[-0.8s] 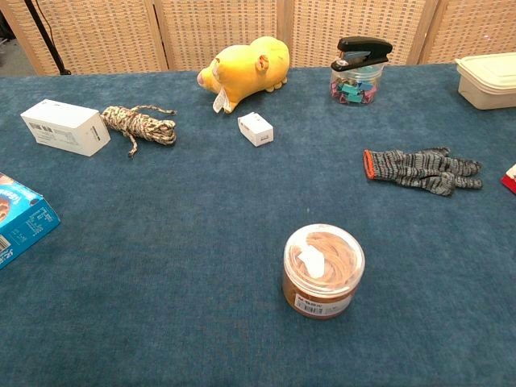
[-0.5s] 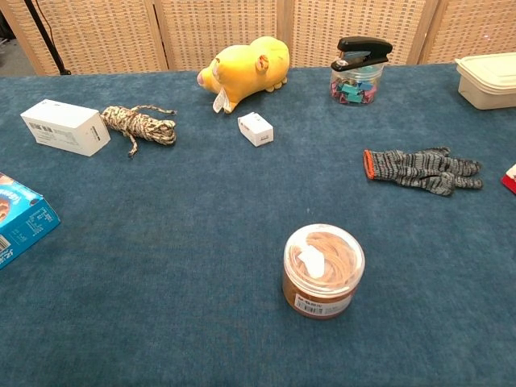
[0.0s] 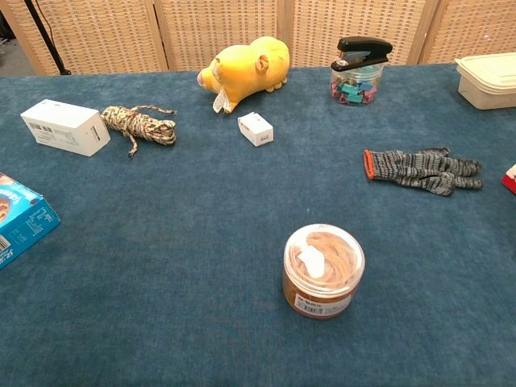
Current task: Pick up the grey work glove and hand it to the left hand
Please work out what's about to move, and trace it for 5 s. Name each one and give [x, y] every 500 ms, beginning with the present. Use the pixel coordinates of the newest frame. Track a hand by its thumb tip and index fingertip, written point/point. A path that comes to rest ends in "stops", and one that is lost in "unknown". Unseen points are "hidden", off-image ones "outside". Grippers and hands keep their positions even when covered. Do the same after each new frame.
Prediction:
grey work glove with orange cuff: [422, 169] [422, 169] [422, 169] [422, 169] [422, 169] [424, 170] [408, 168] [354, 164] [297, 161] [270, 158] [266, 156]
left robot hand: outside outside outside outside outside outside outside outside [51, 211]/[147, 108] [77, 226]/[179, 123] [68, 238]/[171, 135]
right robot hand: outside [441, 185]/[406, 98] [425, 187]/[395, 110] [417, 193]/[389, 122] [418, 196]/[394, 138] [420, 185]/[403, 154] [401, 174]/[391, 155] [346, 169]/[338, 152] [289, 166]/[282, 148] [260, 163]/[254, 144] [256, 159]/[252, 141]

